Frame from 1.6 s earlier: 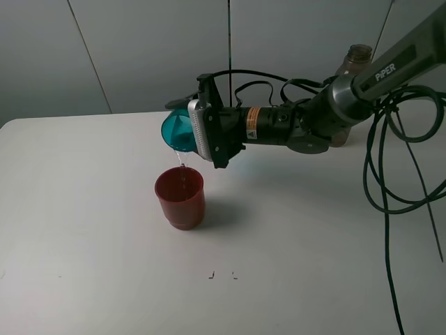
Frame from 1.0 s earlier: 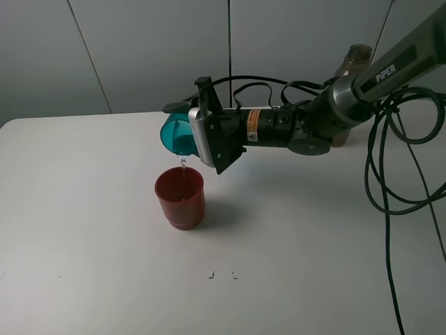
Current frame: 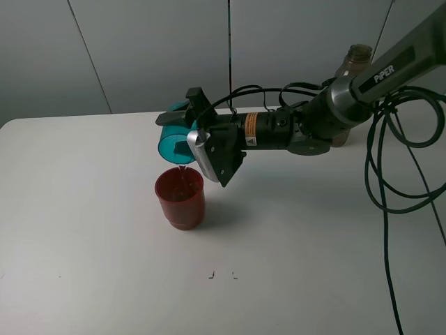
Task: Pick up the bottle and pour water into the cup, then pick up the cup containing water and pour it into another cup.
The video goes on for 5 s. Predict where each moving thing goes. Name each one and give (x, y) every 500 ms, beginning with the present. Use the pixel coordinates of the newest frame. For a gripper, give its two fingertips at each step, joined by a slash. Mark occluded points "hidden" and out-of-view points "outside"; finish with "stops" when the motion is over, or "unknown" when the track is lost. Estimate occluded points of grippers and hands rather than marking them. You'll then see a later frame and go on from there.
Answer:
teal translucent cup: (178, 133) (178, 133) (181, 126) (193, 100) (213, 85) (247, 108) (248, 124) (247, 128) stops
black robot gripper: (172, 133)/(156, 121) (172, 131)/(155, 124) (172, 125)/(159, 120) (176, 109)/(178, 95) (189, 97)/(205, 80) (223, 109)/(246, 99) (226, 124)/(251, 115) (225, 129)/(250, 119) (220, 130)/(255, 117) (224, 137)/(256, 121) (237, 151)/(268, 139)

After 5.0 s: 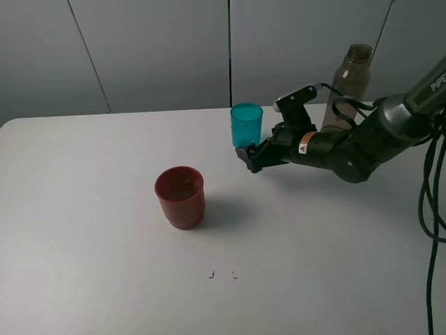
black robot gripper: (237, 151)/(268, 139) (287, 140)/(308, 129) (337, 130)/(347, 124) outside outside outside outside outside outside outside outside

